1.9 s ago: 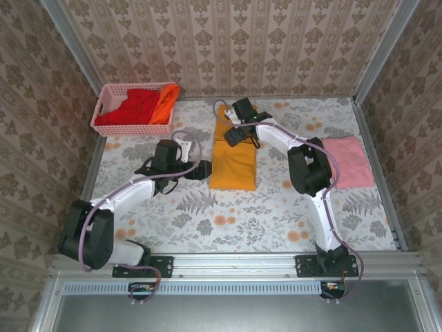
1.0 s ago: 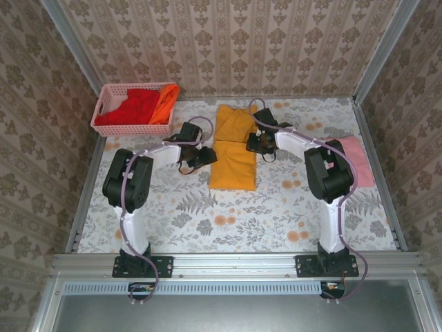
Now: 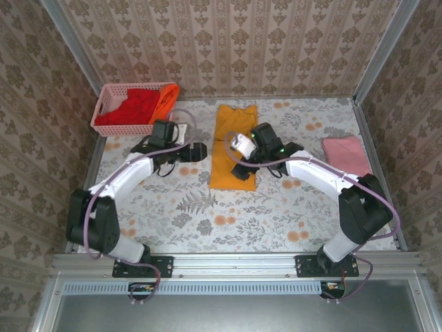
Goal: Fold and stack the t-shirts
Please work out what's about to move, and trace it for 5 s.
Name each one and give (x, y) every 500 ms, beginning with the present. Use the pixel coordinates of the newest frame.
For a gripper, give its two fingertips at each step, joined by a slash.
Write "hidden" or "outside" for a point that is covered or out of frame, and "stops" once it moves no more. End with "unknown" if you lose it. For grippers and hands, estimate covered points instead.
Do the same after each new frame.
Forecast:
mustard yellow t-shirt: (234, 147) (234, 147) (234, 147) (238, 158) (242, 172) (245, 180) (245, 179) (245, 175) (243, 166) (242, 160) (241, 156)
robot's left gripper: (187, 153)/(205, 152) (161, 156)/(181, 166) (165, 162)/(183, 175) (167, 163)/(185, 175) (181, 163)/(199, 165) (207, 160)/(217, 156) (217, 163)/(220, 161) (220, 165)/(221, 164) stops
robot's right gripper: (234, 169)/(246, 151) (227, 190)/(229, 174) (227, 184)/(228, 178) (234, 193)/(234, 193) (244, 213)/(244, 213) (248, 210)/(248, 209) (249, 207)/(249, 207) (247, 195)/(247, 195) (239, 158)/(239, 158) (235, 140)/(235, 140) (229, 143)/(232, 134)

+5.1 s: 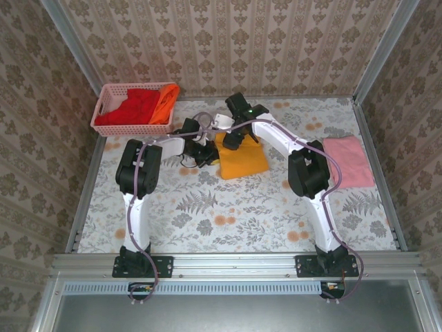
mustard yellow t-shirt: (241, 156) (235, 154) (235, 154) (235, 155) (235, 155) (236, 156) (239, 157) (266, 155) (311, 152) (332, 153) (340, 153)
robot's left gripper: (220, 161)/(220, 161) (209, 165)/(214, 162) (204, 153)/(214, 145) (210, 156)/(212, 155) (212, 158)/(215, 156) (213, 158)/(215, 156) (211, 158)/(220, 151) (206, 147)/(224, 145) (222, 141)/(237, 152) (230, 142)/(242, 156) (233, 141)/(244, 154)
robot's right gripper: (228, 144)/(233, 129) (238, 129)/(254, 118) (244, 140)/(258, 138) (249, 152)/(259, 152) (249, 143)/(264, 146) (238, 150)/(250, 154) (239, 155)/(240, 155) (271, 147)/(272, 147) (316, 146)/(317, 145) (338, 147)/(339, 147) (347, 144)/(348, 144)

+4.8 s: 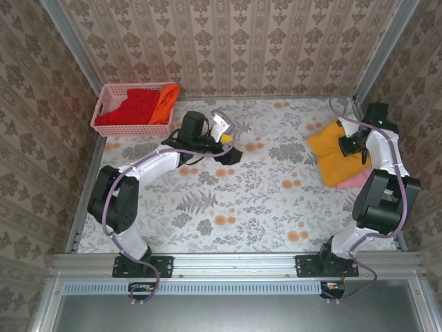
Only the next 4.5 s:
mustard yellow t-shirt: (338, 153) (343, 154) (347, 155) (349, 156) (350, 157) (352, 158) stops
robot's left gripper: (233, 140)/(244, 154) (234, 140)/(245, 154) (234, 142)/(245, 155) (234, 143)/(245, 156) (236, 141)/(246, 153) (212, 136)/(224, 146) (143, 141)/(166, 144) (131, 157)/(154, 156) (135, 155)/(159, 156) (134, 155)/(158, 155)
robot's right gripper: (343, 147)/(344, 146) (349, 143)/(350, 143) (352, 149)/(353, 149) (349, 154)/(371, 149) (336, 148)/(361, 140) (330, 154)/(354, 153) (296, 148)/(320, 146) (293, 156)/(316, 155) (295, 152)/(318, 152) (295, 152)/(319, 152)

